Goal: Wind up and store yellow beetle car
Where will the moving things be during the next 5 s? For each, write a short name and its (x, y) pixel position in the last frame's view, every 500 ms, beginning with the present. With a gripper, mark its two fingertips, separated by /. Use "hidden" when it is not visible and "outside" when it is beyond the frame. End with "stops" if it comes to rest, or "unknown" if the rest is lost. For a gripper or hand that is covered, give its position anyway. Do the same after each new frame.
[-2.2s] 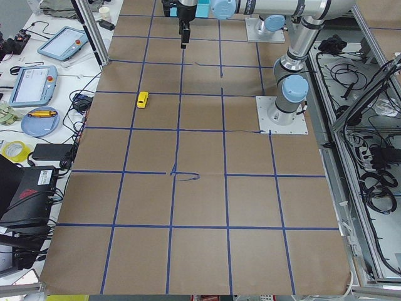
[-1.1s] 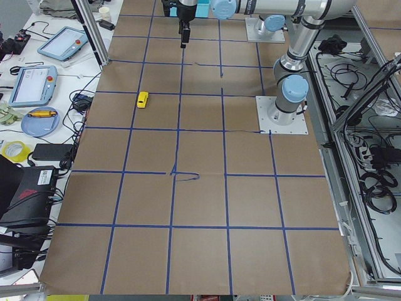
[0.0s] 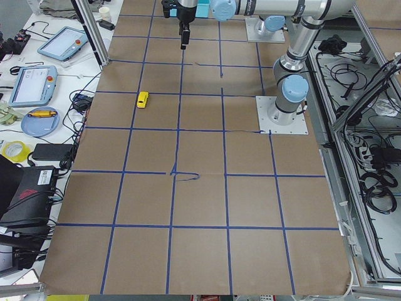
robot's left gripper: (183, 50)/(181, 37) (182, 50)/(181, 37) (181, 51)/(181, 38) (171, 61)/(176, 49) (154, 77)/(165, 68) (137, 87)/(152, 81) (131, 96)/(147, 92) (134, 99)/(150, 99) (135, 98)/(150, 100) (136, 99)/(151, 100) (139, 99)/(148, 100)

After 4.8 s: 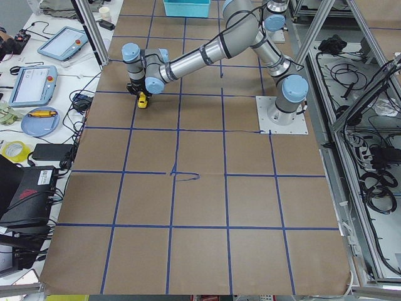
yellow beetle toy car: (143, 100) (143, 100) (143, 100) (143, 100) (142, 100) (142, 101) (142, 103) (142, 104) (142, 105) stops

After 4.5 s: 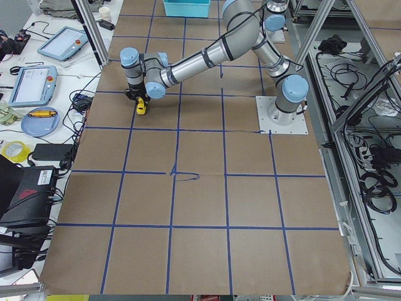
yellow beetle toy car: (142, 107) (141, 109) (141, 110) (141, 111) (141, 112) (141, 113) (141, 114) (142, 107) (143, 97) (145, 87) (148, 67)
robot's left gripper: (139, 105)/(145, 106) (138, 107)/(145, 108) (138, 109)/(145, 110) (138, 110)/(145, 110) (137, 112)/(144, 112) (138, 112)/(144, 112) (138, 113)/(145, 113) (137, 113)/(144, 113) (134, 111)/(146, 112) (131, 110)/(148, 111) (131, 110)/(148, 110)

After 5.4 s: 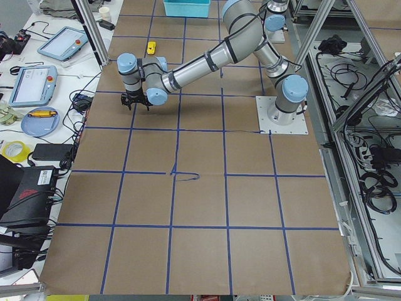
yellow beetle toy car: (151, 48) hidden hidden hidden (152, 39) (152, 39) (152, 39) (152, 39) (152, 39) (152, 39) hidden
robot's left gripper: (131, 110)/(148, 110) (135, 100)/(152, 99) (146, 76)/(161, 71) (166, 51)/(178, 43) (183, 45)/(188, 33) stops
robot's right gripper: outside outside outside (177, 9)/(171, 2) (171, 19)/(160, 13) (167, 27)/(154, 22) (160, 34)/(148, 30) (158, 39)/(145, 35) (159, 42)/(147, 39) (159, 41)/(152, 39) (165, 22)/(158, 21)

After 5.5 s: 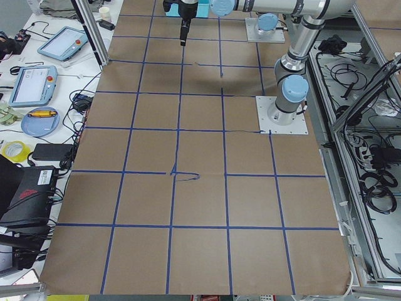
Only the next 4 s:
robot's right gripper: outside outside outside (192, 5)/(186, 6) (194, 2)/(183, 3) outside outside outside outside

